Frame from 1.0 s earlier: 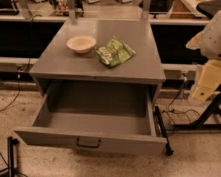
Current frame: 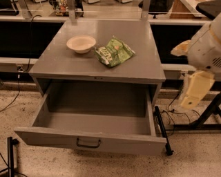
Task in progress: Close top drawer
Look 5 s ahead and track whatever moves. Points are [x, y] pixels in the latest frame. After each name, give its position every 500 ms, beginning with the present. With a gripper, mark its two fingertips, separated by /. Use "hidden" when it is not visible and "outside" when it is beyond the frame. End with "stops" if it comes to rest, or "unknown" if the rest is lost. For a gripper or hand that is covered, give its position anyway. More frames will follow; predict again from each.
grey drawer with black handle: [94, 118] [94, 118] [94, 118] [94, 118] [94, 118] [94, 118] [94, 118] [94, 117] [95, 114] [95, 109] [96, 107]
robot gripper with yellow fingers: [184, 109]/[171, 53] [149, 125]/[140, 73] [137, 133]/[130, 85] [131, 139]/[126, 92] [125, 149]/[122, 103] [122, 152]/[123, 109] [121, 149]/[123, 110] [121, 144]/[123, 107] [122, 139]/[124, 104] [124, 133]/[126, 98] [126, 134]/[128, 93]

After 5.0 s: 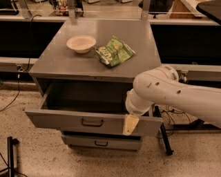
grey drawer with black handle: [96, 107] [96, 107] [96, 107] [96, 107] [96, 107] [96, 107] [96, 107] [96, 106] [97, 102] [98, 97] [98, 95]
robot gripper with yellow fingers: [126, 134]/[128, 93] [123, 134]/[125, 95] [114, 134]/[117, 112] [114, 138]/[115, 132] [117, 146]/[118, 143] [117, 145]/[117, 143] [116, 137]/[117, 135] [115, 128]/[116, 126] [114, 120]/[114, 118] [113, 113]/[113, 110] [114, 109]/[114, 107]

